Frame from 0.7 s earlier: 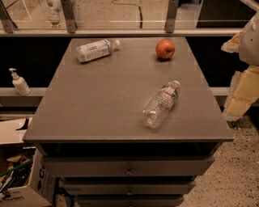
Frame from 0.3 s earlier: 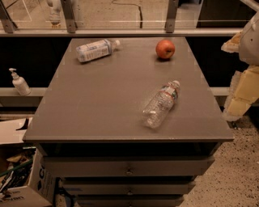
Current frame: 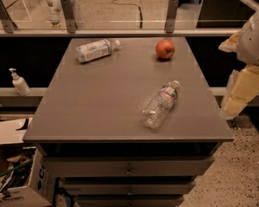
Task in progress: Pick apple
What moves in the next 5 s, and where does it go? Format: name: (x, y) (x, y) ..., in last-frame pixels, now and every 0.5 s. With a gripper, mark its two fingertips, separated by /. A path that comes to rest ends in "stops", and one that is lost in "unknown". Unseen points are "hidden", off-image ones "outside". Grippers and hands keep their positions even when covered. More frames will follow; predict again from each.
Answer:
robot gripper: (225, 116)/(220, 48) (209, 102)/(210, 42) (198, 89)/(208, 37) (193, 79)/(207, 35) (189, 76)/(206, 37) (182, 75)/(200, 40) (175, 75)/(194, 44) (169, 68)/(191, 42) (163, 65)/(186, 42) (157, 64)/(179, 45) (155, 58)/(171, 44)

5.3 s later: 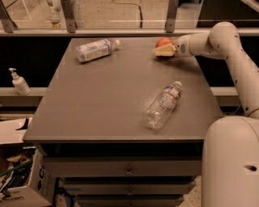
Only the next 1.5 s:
red apple: (165, 47) (166, 44) (167, 40) (168, 38)
robot gripper: (154, 52)/(164, 43) (156, 48)/(165, 40) (158, 45)/(166, 36) (158, 43)/(166, 34)

